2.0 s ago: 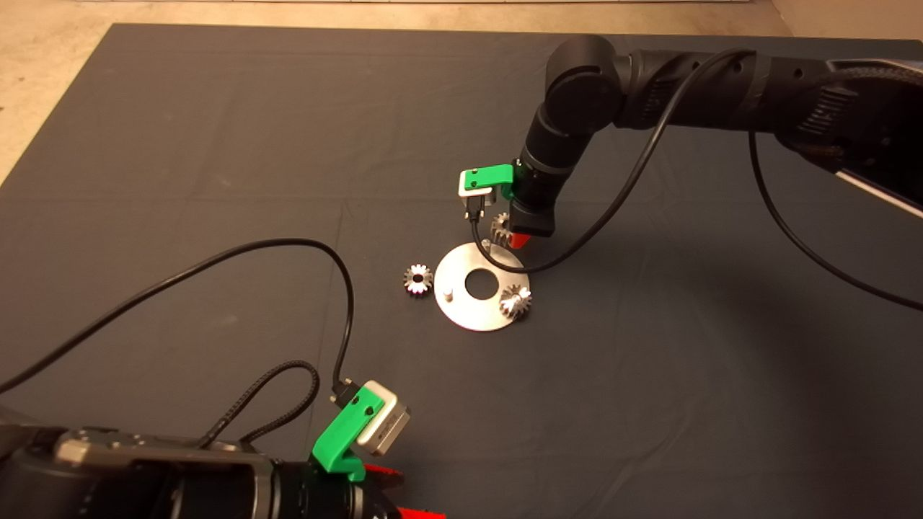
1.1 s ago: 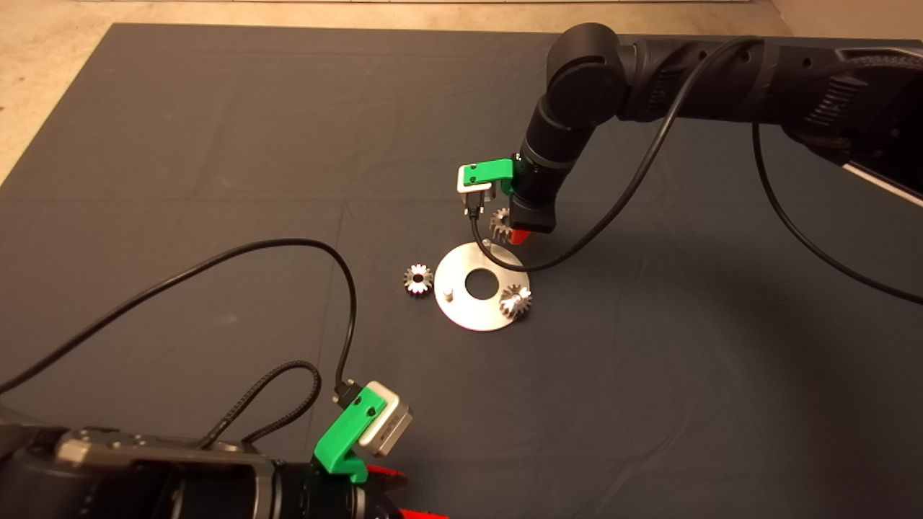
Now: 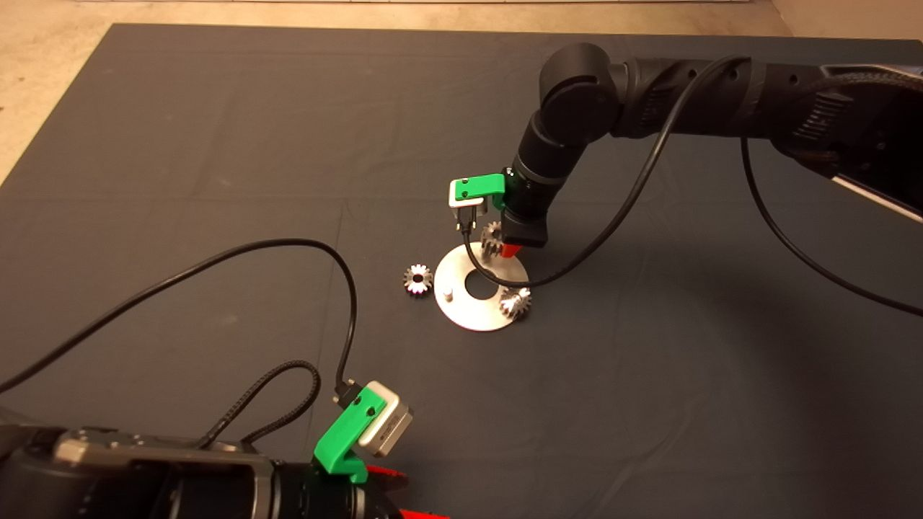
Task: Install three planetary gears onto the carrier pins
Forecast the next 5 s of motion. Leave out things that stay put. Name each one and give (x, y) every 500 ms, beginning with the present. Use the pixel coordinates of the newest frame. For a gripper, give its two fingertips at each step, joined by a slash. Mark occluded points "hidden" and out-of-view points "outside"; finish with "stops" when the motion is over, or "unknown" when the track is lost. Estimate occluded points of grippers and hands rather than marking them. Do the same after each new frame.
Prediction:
robot's left gripper: (406, 491)/outside (405, 491)/outside (405, 491)/outside (399, 489)/outside (396, 487)/(427, 517) (392, 486)/(423, 515) (389, 485)/(421, 513) stops

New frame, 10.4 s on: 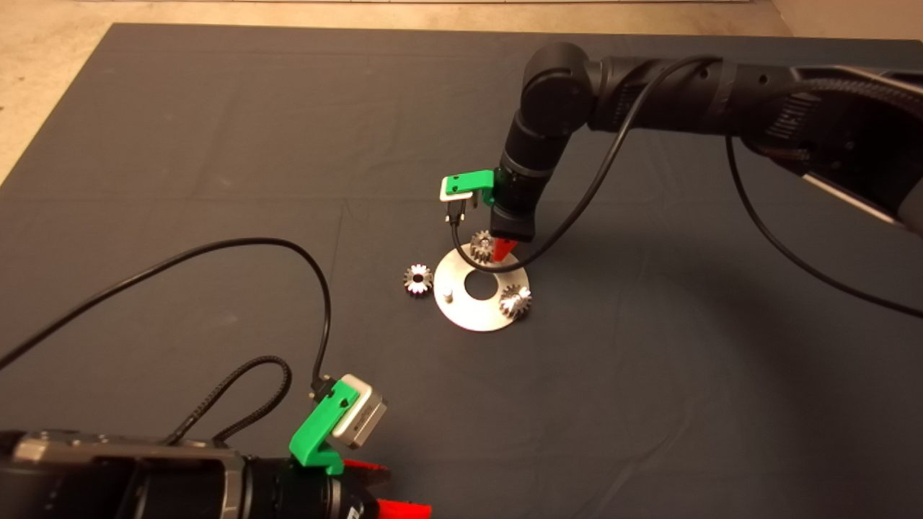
robot's left gripper: (388, 484)/(419, 512) (395, 456)/(425, 483) (371, 423)/(393, 453) (330, 390)/(351, 418) (362, 324)/(383, 350) (381, 292)/(402, 319) (385, 278)/(405, 306) (384, 271)/(403, 299) (386, 281)/(402, 309) (385, 293)/(400, 321) (385, 290)/(399, 318)
robot's right gripper: (497, 256)/(498, 230) (594, 220)/(595, 197) (748, 270)/(744, 241) (783, 327)/(774, 295) (768, 400)/(760, 370) (774, 343)/(768, 314) (797, 390)/(779, 353) (852, 504)/(816, 447) stops

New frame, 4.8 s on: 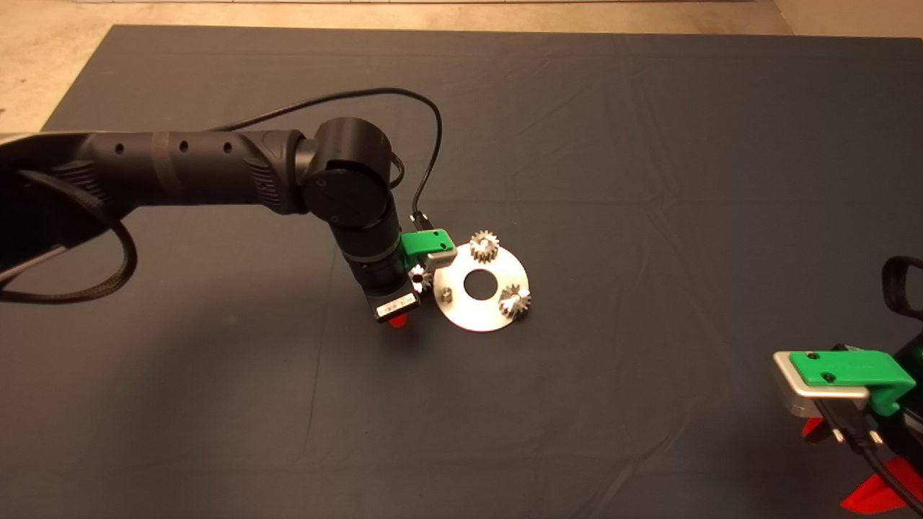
robot's left gripper: (385, 292)/(399, 320) (389, 285)/(405, 315) (399, 277)/(417, 312) (402, 272)/(421, 311) (403, 268)/(421, 309) (405, 261)/(423, 301) (400, 262)/(419, 303) (405, 273)/(424, 313) stops

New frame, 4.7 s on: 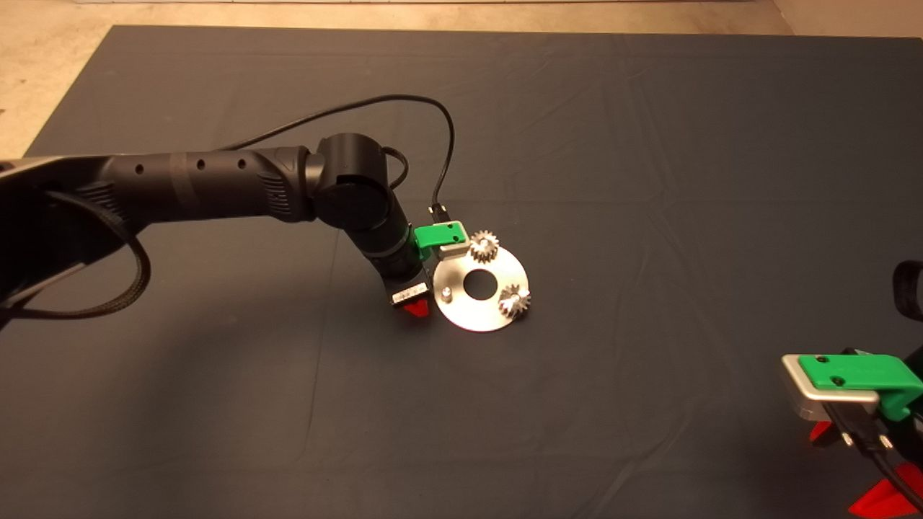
small silver gear: (418, 280) (418, 280) (418, 280) (418, 280) (418, 280) (418, 280) hidden hidden hidden hidden (446, 283)
robot's left gripper: (408, 270)/(424, 308) (412, 272)/(425, 305) (414, 274)/(425, 301) (416, 275)/(425, 298) (417, 275)/(425, 295) (416, 275)/(424, 294) (402, 269)/(409, 286) (357, 238)/(365, 254) (379, 269)/(389, 287) (428, 271)/(439, 289) (439, 279)/(450, 297)
robot's right gripper: (862, 509)/(826, 451) (862, 509)/(826, 451) (859, 503)/(824, 446) (851, 487)/(820, 435) (851, 487)/(820, 435) (851, 486)/(820, 434) (841, 466)/(814, 418) (838, 459)/(813, 413) (835, 455)/(810, 410) (838, 459)/(813, 413) (874, 490)/(845, 438)

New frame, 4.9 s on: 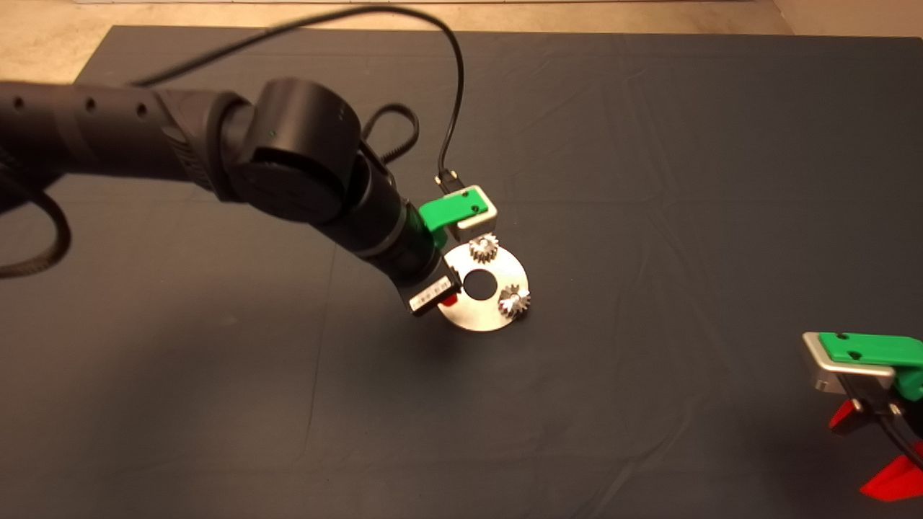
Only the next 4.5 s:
robot's left gripper: (437, 270)/(448, 289) (454, 282)/(465, 301) (461, 279)/(472, 296) (458, 277)/(469, 293) (458, 278)/(469, 294) (456, 278)/(465, 295) (456, 278)/(465, 295) (456, 287)/(465, 304) (448, 281)/(456, 298) (448, 279)/(457, 296)
robot's right gripper: (869, 486)/(840, 435) (896, 508)/(865, 454) (905, 514)/(873, 458) outside/(884, 468) outside/(885, 469) outside/(892, 476) stops

